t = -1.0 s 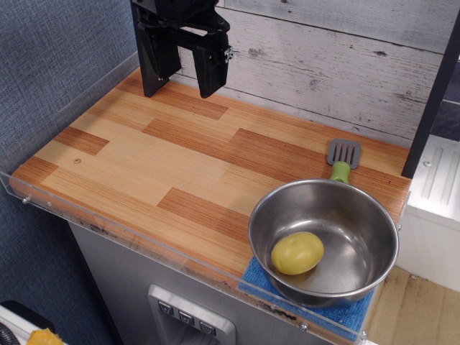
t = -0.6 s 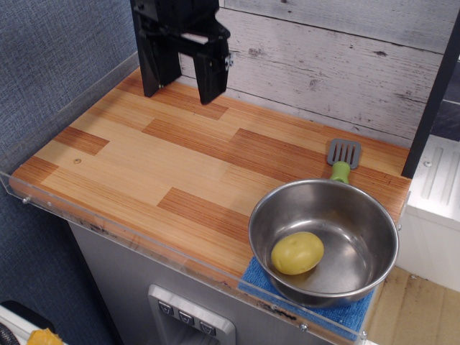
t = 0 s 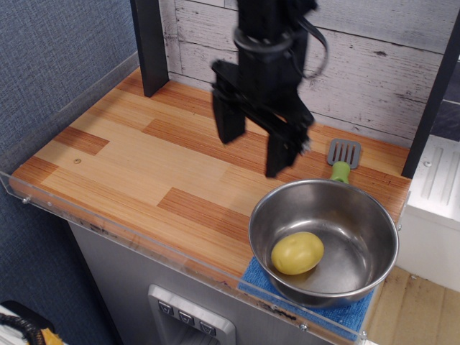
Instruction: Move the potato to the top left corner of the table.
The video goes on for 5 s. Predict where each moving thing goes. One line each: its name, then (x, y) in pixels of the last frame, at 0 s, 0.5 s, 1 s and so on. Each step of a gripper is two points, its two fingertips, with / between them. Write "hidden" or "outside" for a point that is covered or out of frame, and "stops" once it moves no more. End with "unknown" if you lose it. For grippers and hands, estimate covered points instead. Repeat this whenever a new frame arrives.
yellow potato: (298, 253) (298, 253) (298, 253) (295, 249) (295, 220) (241, 91) (195, 86) (151, 94) (142, 110) (154, 111) (162, 112)
black robot gripper: (231, 140)/(275, 175) (252, 192)/(293, 232) (266, 229)/(303, 271) (276, 246)/(307, 282) (282, 219)/(306, 256) (227, 95)/(258, 119) (180, 95)/(211, 109) (135, 104)/(166, 115) (125, 119)/(155, 129) (135, 122)/(169, 134) (141, 115)/(178, 132)

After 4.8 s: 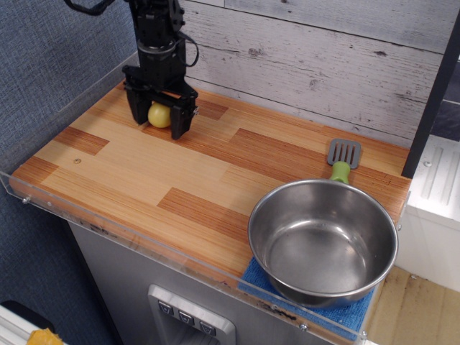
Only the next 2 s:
black robot gripper: (142, 123)/(177, 138) (140, 104)/(179, 122) (150, 100)/(192, 119) (160, 107)/(201, 125) (159, 108)/(199, 124)

